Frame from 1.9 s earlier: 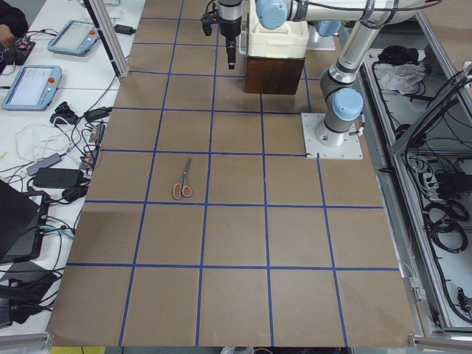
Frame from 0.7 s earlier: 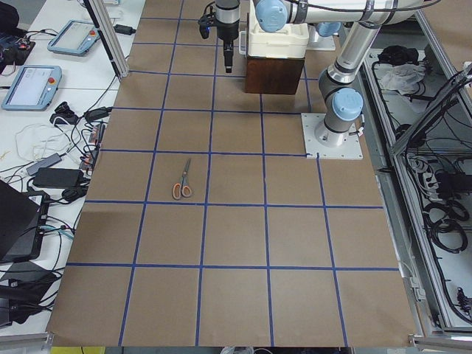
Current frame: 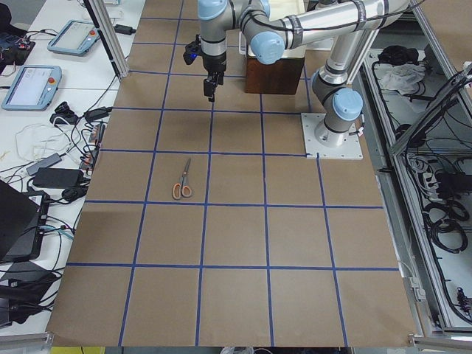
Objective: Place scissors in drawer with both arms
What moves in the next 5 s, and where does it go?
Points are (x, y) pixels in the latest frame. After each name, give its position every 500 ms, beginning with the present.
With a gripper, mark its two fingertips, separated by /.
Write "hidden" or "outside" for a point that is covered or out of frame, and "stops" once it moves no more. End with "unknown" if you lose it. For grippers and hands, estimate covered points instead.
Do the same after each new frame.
orange-handled scissors: (183, 182) (183, 182) (183, 182) (183, 182) (183, 182) (183, 182) (183, 182) (182, 182) (182, 182) (182, 174) (181, 166)
robot's left gripper: (212, 102)/(220, 87) (199, 128)/(214, 114) (189, 149)/(208, 139) (176, 163)/(198, 157) (176, 172)/(197, 170) (174, 177)/(194, 176) (174, 179)/(194, 178) (174, 180)/(193, 180) (176, 181)/(189, 181) (178, 180)/(186, 180) (177, 167)/(185, 168)
robot's right gripper: (227, 19)/(212, 15) (232, 26)/(216, 26) (238, 27)/(222, 29) (241, 28)/(225, 31) (240, 34)/(224, 39) (240, 38)/(224, 43) (242, 41)/(226, 47) (242, 43)/(227, 49) (242, 44)/(227, 50) (242, 47)/(227, 53) (239, 49)/(223, 54)

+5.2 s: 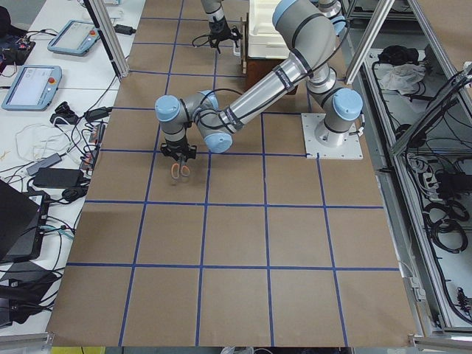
orange-handled scissors: (181, 163) (187, 142) (192, 124) (196, 113) (198, 103) (199, 97) (200, 90) (201, 86) (202, 81) stops
wooden drawer with white handle: (260, 51) (257, 51) (253, 51) (248, 51) (243, 51) (238, 51) (232, 51) (229, 51) stops
robot's left gripper: (179, 161)/(187, 161) (184, 141)/(192, 141) (191, 120)/(199, 119) (194, 109)/(202, 107) (195, 105)/(204, 104) (196, 103)/(204, 102) (198, 91)/(205, 90) (199, 86)/(206, 86) (200, 82)/(207, 82) stops
robot's right gripper: (237, 49)/(222, 54) (234, 49)/(218, 54) (228, 48)/(212, 52) (220, 48)/(204, 51) (213, 50)/(197, 53) (208, 51)/(192, 53) (207, 51)/(190, 53) (205, 52)/(189, 54) (205, 51)/(188, 53) (204, 44)/(187, 45) (206, 41)/(188, 42)

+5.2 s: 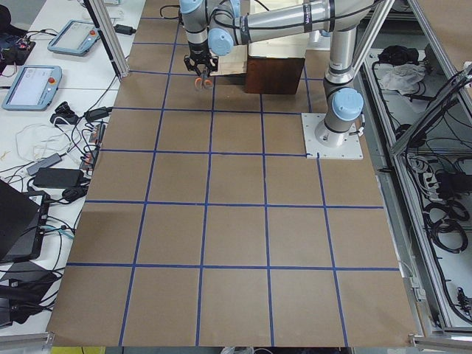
orange-handled scissors: (204, 77) (210, 66) (216, 56) (219, 54) (221, 52) (223, 50) (223, 53) stops
robot's left gripper: (201, 78)/(209, 78) (205, 68)/(213, 68) (214, 55)/(222, 55) (218, 47)/(225, 48) (219, 48)/(226, 48) (221, 49)/(228, 50) (215, 42)/(233, 43) (208, 38)/(225, 33) (205, 51)/(216, 39) (210, 66)/(214, 50) (219, 69)/(220, 53)
robot's right gripper: (206, 36)/(189, 36) (214, 16)/(197, 14) (221, 2)/outside outside outside outside stops

